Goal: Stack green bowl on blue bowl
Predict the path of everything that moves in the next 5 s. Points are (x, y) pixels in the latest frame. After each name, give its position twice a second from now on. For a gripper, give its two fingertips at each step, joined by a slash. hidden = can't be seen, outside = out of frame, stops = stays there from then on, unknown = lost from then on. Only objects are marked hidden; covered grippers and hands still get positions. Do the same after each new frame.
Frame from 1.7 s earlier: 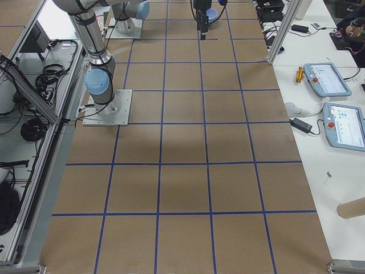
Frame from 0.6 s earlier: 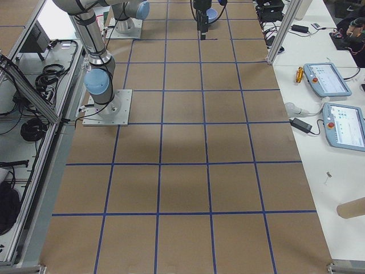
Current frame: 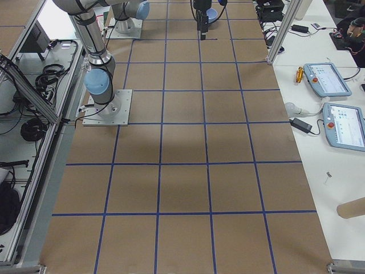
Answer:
green bowl: hidden hidden hidden hidden hidden hidden (213, 1) (213, 4) (214, 5) (213, 9) (212, 12)
robot's left gripper: outside outside outside outside outside outside (202, 1)/(201, 1) (200, 7)/(200, 7) (199, 11)/(199, 11) (200, 11)/(197, 13) (203, 6)/(194, 10)

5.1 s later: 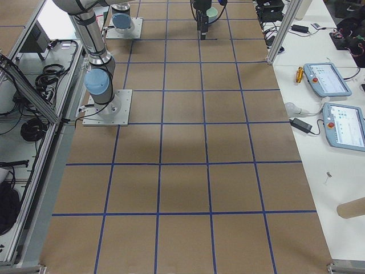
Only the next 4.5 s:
robot's left gripper: (204, 4)/(195, 9) outside/(200, 5) outside outside outside outside outside stops

